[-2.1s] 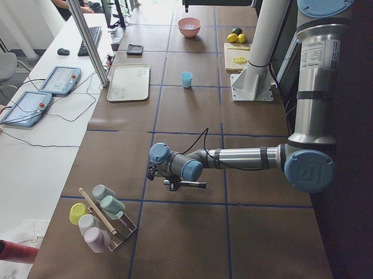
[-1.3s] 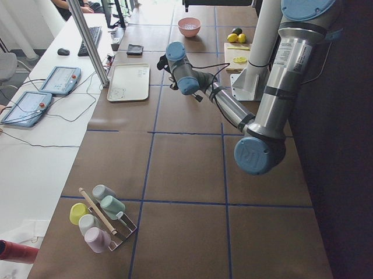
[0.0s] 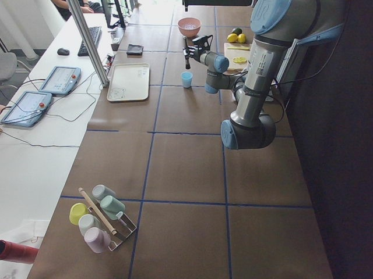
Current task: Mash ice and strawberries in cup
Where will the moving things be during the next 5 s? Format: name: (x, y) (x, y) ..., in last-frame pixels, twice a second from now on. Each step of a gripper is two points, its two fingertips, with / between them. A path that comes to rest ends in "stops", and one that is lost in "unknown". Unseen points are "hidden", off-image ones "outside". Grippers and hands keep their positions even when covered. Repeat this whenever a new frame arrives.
metal muddler with black tip: (186, 53) (187, 56) (187, 59) (188, 61) (188, 64) (188, 64) (185, 59) (182, 53) (176, 65) (167, 95) (161, 124)
robot's left gripper: (183, 49)/(186, 47) (184, 53)/(187, 51) (183, 56)/(187, 54) (185, 59)/(188, 58) (185, 60)/(189, 59) (185, 60)/(189, 59) (186, 56)/(189, 55) (182, 47)/(186, 46) (169, 51)/(173, 50) (155, 83)/(158, 82) (155, 124)/(158, 122)

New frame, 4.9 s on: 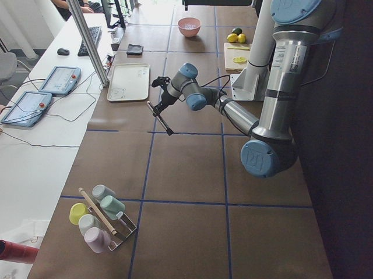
metal muddler with black tip: (160, 118) (166, 143) (172, 168) (175, 182) (176, 183) (177, 184) stops
robot's left gripper: (154, 114)/(157, 112) (162, 155)/(165, 151) (169, 175)/(170, 171) (169, 188)/(170, 183) (170, 189)/(171, 184) (172, 187)/(172, 183) (172, 188)/(173, 184) (173, 190)/(174, 183) (171, 189)/(173, 175) (165, 177)/(170, 160) (158, 192)/(165, 172)

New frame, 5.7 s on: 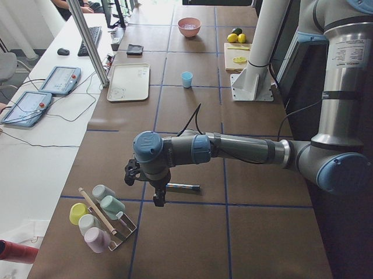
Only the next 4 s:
robot's left gripper: (164, 203)/(167, 181) (169, 206)/(171, 184) (175, 209)/(177, 187) (172, 205)/(175, 184) (174, 204)/(177, 182) (180, 203)/(183, 182) (181, 204)/(184, 183) (181, 205)/(184, 183) (183, 209)/(185, 187)

